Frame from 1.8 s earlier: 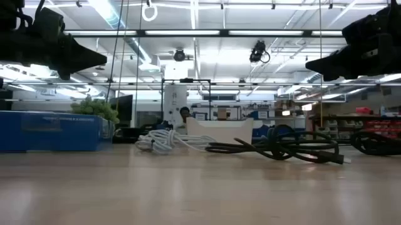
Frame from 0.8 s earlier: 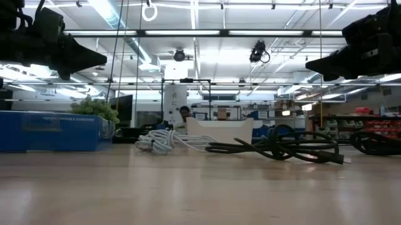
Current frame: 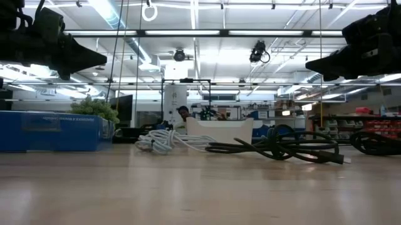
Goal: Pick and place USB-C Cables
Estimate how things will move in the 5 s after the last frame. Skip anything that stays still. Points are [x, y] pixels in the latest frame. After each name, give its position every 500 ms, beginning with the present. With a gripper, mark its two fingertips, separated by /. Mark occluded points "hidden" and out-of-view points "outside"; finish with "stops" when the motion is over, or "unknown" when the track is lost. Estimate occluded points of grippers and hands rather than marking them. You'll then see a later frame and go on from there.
right gripper: [306, 64]/[306, 67] [306, 64]/[306, 67] [306, 64]/[306, 67] [306, 61]/[306, 64] [302, 47]/[302, 50] [296, 31]/[296, 33] [292, 11]/[294, 13] [284, 11]/[285, 14] [298, 44]/[300, 46] [346, 82]/[350, 80] [379, 116]/[376, 114]

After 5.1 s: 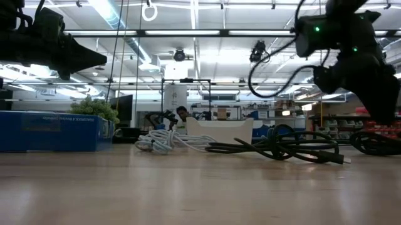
black cable bundle with red strap: [387, 143] [387, 143] [387, 143] [380, 135] [332, 100] [284, 71] [267, 76] [242, 82] [219, 88] [218, 102] [221, 111]
right gripper: [387, 125]/[382, 123] [371, 138]/[365, 135] [365, 148]/[361, 145] [351, 143]/[347, 140] [298, 98]/[295, 97] [253, 64]/[251, 62] [237, 66]/[235, 65] [215, 68]/[213, 67] [196, 74]/[195, 73] [197, 92]/[195, 91] [200, 105]/[198, 104]

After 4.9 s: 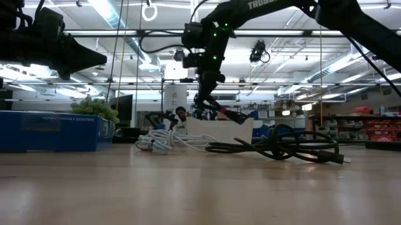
black cable bundle with red strap: [221, 110] [221, 114] [221, 119] [221, 123] [226, 127] [232, 131] stops
white plastic bin: [220, 132] [221, 132] [223, 132] [224, 132] [227, 132] [232, 133] stops
right gripper: [200, 104]/[198, 103] [200, 108]/[198, 107] [200, 113]/[198, 112] [201, 117]/[199, 116] [207, 121]/[205, 120] [214, 123]/[212, 122] [211, 119]/[208, 117] [206, 112]/[201, 109] [200, 105]/[194, 101] [228, 115]/[222, 109] [255, 124]/[249, 117]

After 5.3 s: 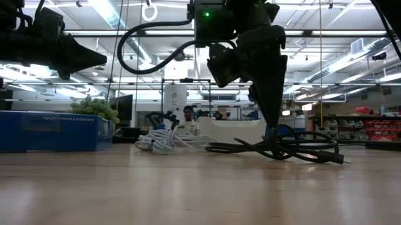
black cable bundle with red strap: [232, 133] [232, 133] [232, 133] [232, 133] [232, 133] [232, 133] [232, 133] [232, 133] [232, 133] [241, 136] [242, 136]
black cable bundle: [277, 146] [276, 146] [274, 144] [259, 133] [234, 99] [227, 88] [227, 95] [224, 103] [228, 119] [239, 131] [241, 132]
white plastic bin: [232, 133] [232, 133] [232, 133] [232, 133] [232, 133] [232, 133] [232, 133] [232, 133] [232, 133] [240, 133] [241, 133]
right gripper: [272, 130]/[266, 121] [273, 144]/[268, 138] [274, 155]/[270, 152] [268, 143]/[265, 140] [244, 108]/[242, 106] [236, 96]/[234, 95] [234, 102]/[232, 101] [229, 109]/[227, 108] [235, 126]/[233, 125] [244, 137]/[242, 136] [245, 138]/[242, 136]

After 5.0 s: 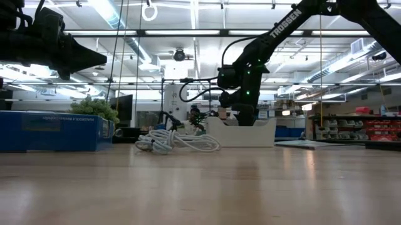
right gripper: [245, 138]/[242, 136] [242, 138]/[239, 136] [240, 131]/[237, 128] [227, 89]/[222, 88] [223, 72]/[218, 66] [219, 54]/[213, 45] [216, 42]/[208, 29] [214, 50]/[207, 39] [209, 64]/[203, 55] [200, 87]/[192, 79] [190, 110]/[182, 103]

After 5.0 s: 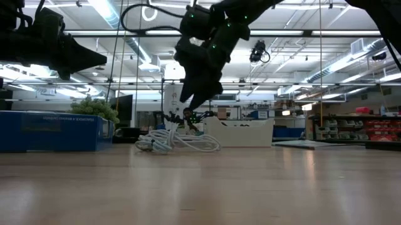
large white cable bundle: [182, 141] [182, 141] [182, 141] [182, 141] [188, 140] [194, 127] [207, 103] [228, 78] [235, 44] [242, 11] [246, 1]
right gripper: [190, 110]/[182, 103] [172, 117]/[163, 111] [175, 134]/[177, 129] [185, 146]/[191, 139] [190, 147]/[192, 142] [198, 134]/[200, 130] [213, 107]/[215, 104] [230, 81]/[231, 78] [238, 48]/[238, 45] [242, 18]/[242, 15] outside

